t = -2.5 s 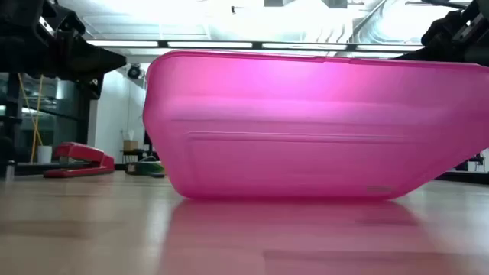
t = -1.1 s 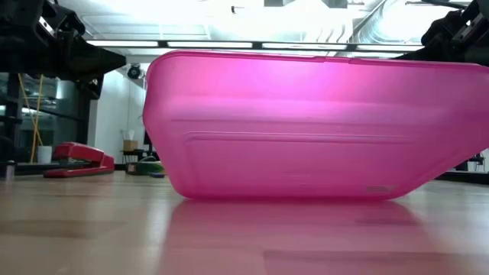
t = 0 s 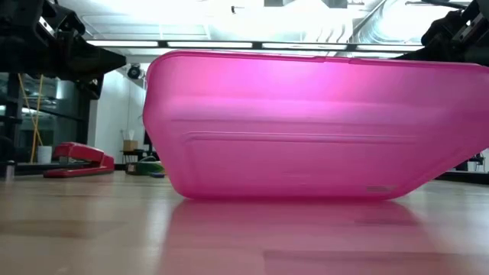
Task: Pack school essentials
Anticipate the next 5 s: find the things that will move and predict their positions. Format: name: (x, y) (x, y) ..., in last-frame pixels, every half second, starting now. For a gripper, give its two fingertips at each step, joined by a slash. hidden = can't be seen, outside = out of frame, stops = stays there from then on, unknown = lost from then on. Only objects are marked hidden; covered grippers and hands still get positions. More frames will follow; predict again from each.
robot's left gripper: (128, 49)/(128, 49) (128, 49)/(128, 49) (128, 49)/(128, 49) (128, 49)/(128, 49) (128, 49)/(128, 49) (132, 30)/(132, 29) outside outside outside stops
robot's right gripper: (385, 67)/(385, 67) (385, 67)/(385, 67) (385, 67)/(385, 67) (385, 67)/(385, 67) (382, 52)/(382, 52) outside outside (344, 22)/(347, 28) (368, 103)/(390, 111) (374, 140)/(400, 143) (384, 168)/(411, 168)

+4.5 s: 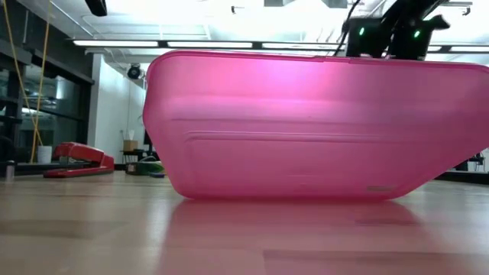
robot's right gripper: (374, 140)/(400, 143) (384, 168)/(411, 168) (386, 180)/(410, 181) (391, 181)/(403, 181) (386, 170)/(398, 171) (393, 138)/(405, 139) (403, 160)/(418, 163) (386, 170)/(408, 174) (394, 180)/(411, 182) (395, 175)/(404, 176) (333, 134)/(339, 138)

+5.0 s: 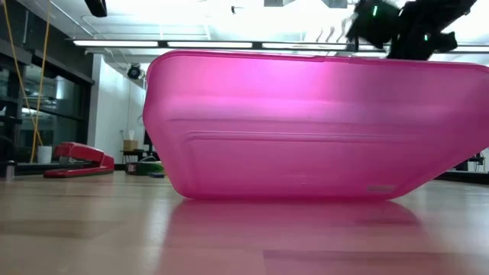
robot's right gripper: (333, 134)/(339, 138) outside/(280, 9) outside outside/(288, 6) (331, 24)/(328, 40) (364, 106)/(360, 124) (348, 45)/(341, 78) (296, 6)/(302, 29) outside outside outside/(280, 2)

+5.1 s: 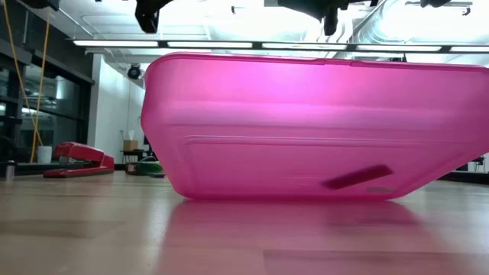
pink plastic pencil box: (313, 126) (313, 126) (313, 126) (313, 126) (313, 126) (313, 126) (313, 126) (313, 126) (313, 126) (313, 126) (309, 142)
pink colored pencil: hidden hidden hidden hidden hidden hidden (91, 203) (144, 205) (160, 207) (163, 207) hidden
green-handled scissors: hidden hidden hidden hidden hidden hidden hidden (109, 12) (167, 13) (186, 12) (232, 29)
robot's right gripper: outside/(279, 1) (278, 9)/(278, 10) (279, 14)/(279, 14) (280, 19)/(280, 19) (280, 20)/(280, 20) (280, 20)/(280, 20) (280, 21)/(280, 21) (282, 6)/(282, 6) outside outside outside

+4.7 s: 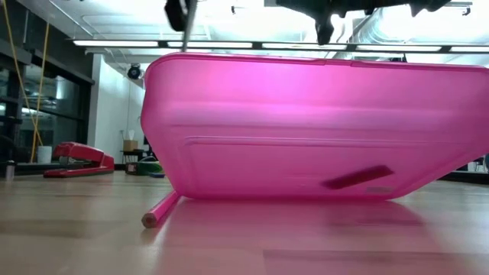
pink plastic pencil box: (313, 126) (306, 153) (300, 180) (290, 180) (286, 183) stops
pink colored pencil: (163, 207) hidden hidden (42, 195) stops
green-handled scissors: (191, 11) (260, 42) (329, 73) hidden hidden hidden hidden hidden hidden hidden hidden
robot's left gripper: outside outside (345, 72)/(346, 69) (327, 91)/(337, 71) outside outside outside (198, 10)/outside (189, 97)/(195, 96) (163, 118)/(173, 117) (157, 138)/(166, 139)
robot's right gripper: (277, 1)/(277, 1) (287, 2)/(287, 2) (287, 5)/(287, 5) (287, 10)/(287, 10) (287, 8)/(287, 8) (287, 2)/(287, 2) outside outside outside outside outside

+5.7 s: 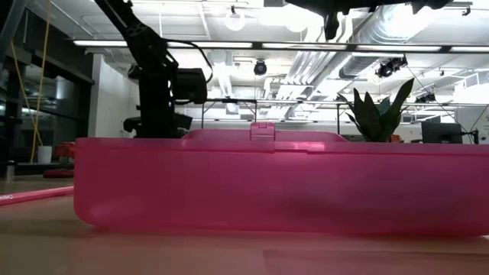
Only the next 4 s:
green and yellow crayon box: hidden hidden hidden (195, 45) (205, 29) (214, 13) (233, 24) (248, 55) (203, 126)
robot's left gripper: (155, 155)/(161, 160) (158, 156)/(158, 157) (179, 96)/(179, 96) outside outside outside outside (223, 19)/(223, 19) (187, 88)/(187, 88)
robot's right gripper: outside outside outside outside outside outside outside (291, 6)/(291, 6) (291, 17)/(291, 17)

